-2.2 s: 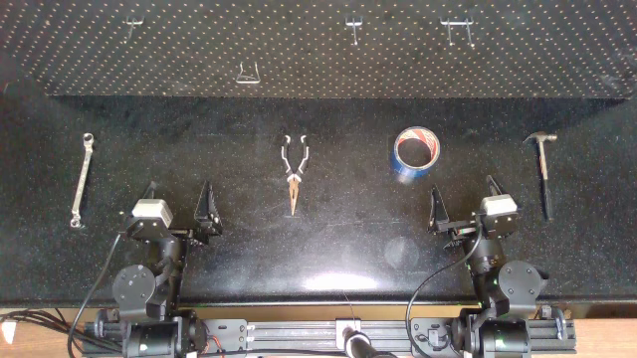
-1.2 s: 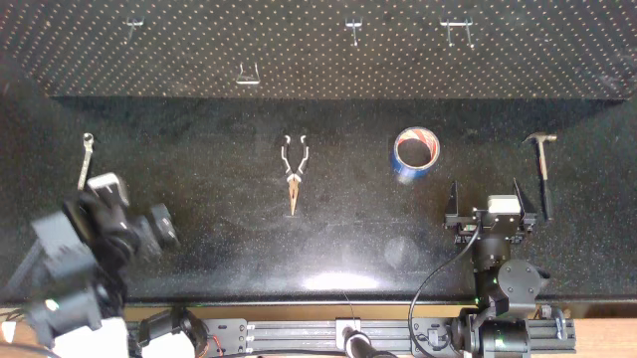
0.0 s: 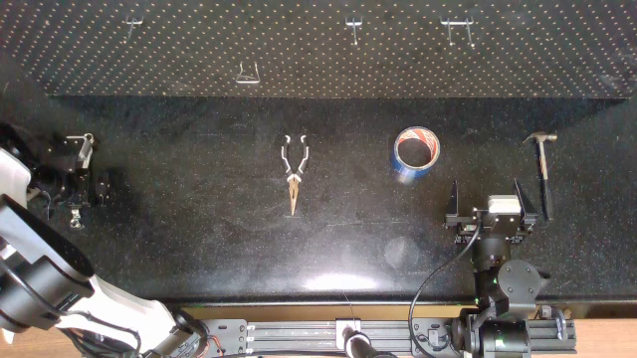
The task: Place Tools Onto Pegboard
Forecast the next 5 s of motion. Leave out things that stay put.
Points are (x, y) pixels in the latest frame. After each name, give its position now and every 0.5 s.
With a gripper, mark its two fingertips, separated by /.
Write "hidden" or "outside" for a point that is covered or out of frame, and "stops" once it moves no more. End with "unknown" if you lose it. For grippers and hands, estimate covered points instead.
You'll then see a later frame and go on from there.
silver ring wrench: (82, 180) (89, 180) (110, 144) (131, 106) (133, 89) (134, 80) (141, 66) (151, 56) stops
left gripper: (72, 181)/(111, 181) (86, 180)/(94, 180) (106, 145)/(114, 145) (127, 108)/(135, 108) (129, 91)/(137, 91) (130, 82)/(138, 82) (153, 109)/(178, 107) (216, 159)/(264, 157) (275, 160)/(319, 160) stops

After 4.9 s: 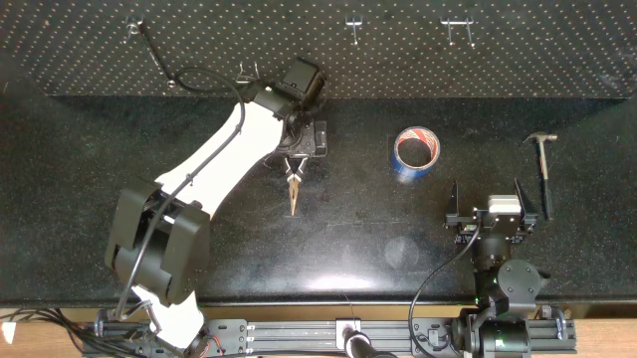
needle-nose pliers: (295, 172) (295, 172) (295, 172) (294, 171) (280, 163) (225, 97) (213, 54) (230, 57) (238, 66) (243, 70) (246, 70)
left gripper: (277, 158)/(320, 158) (277, 160)/(320, 160) (277, 162)/(318, 162) (282, 161)/(308, 161) (270, 150)/(289, 150) (211, 84)/(236, 78) (195, 41)/(226, 33) (211, 44)/(244, 37) (219, 52)/(252, 46) (208, 81)/(245, 76) (184, 123)/(229, 119)

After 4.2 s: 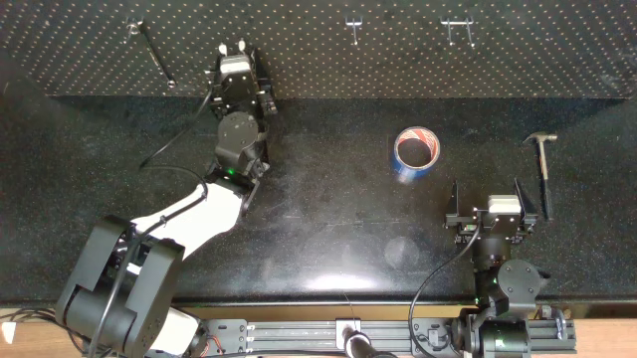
blue tape roll: (414, 154) (414, 154) (414, 154) (414, 154) (414, 154) (414, 154) (414, 154) (412, 156) (401, 114) (376, 72) (353, 37)
left gripper: (222, 56)/(255, 50) (198, 97)/(239, 93) (175, 139)/(223, 137) (151, 181)/(207, 180) stops
right gripper: (455, 179)/(515, 177) (455, 179)/(515, 177) (455, 179)/(515, 177) (455, 179)/(515, 177) (425, 187)/(478, 186) (386, 169)/(426, 166) (379, 162)/(414, 157) (390, 162)/(399, 160) (380, 120)/(388, 117) (354, 74)/(361, 70) (330, 34)/(336, 30)

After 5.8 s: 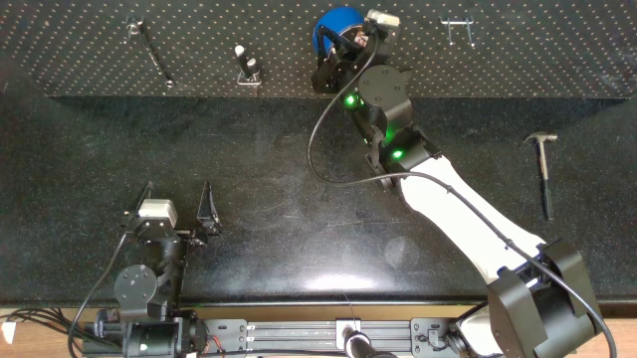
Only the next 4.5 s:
blue tape roll: (339, 35) (338, 48) (353, 41) stops
small claw hammer: (543, 172) (543, 172) (543, 172) (543, 172) (543, 172) (543, 172) (516, 132) (465, 52) (447, 51) (454, 51)
right gripper: (317, 29)/(323, 26) (315, 44)/(321, 40) (388, 96)/(426, 97) (503, 175)/(544, 181) (528, 182)/(558, 182) (539, 181)/(548, 181) (511, 144)/(520, 144) (455, 68)/(464, 68) (435, 84)/(454, 81) (438, 170)/(495, 157)

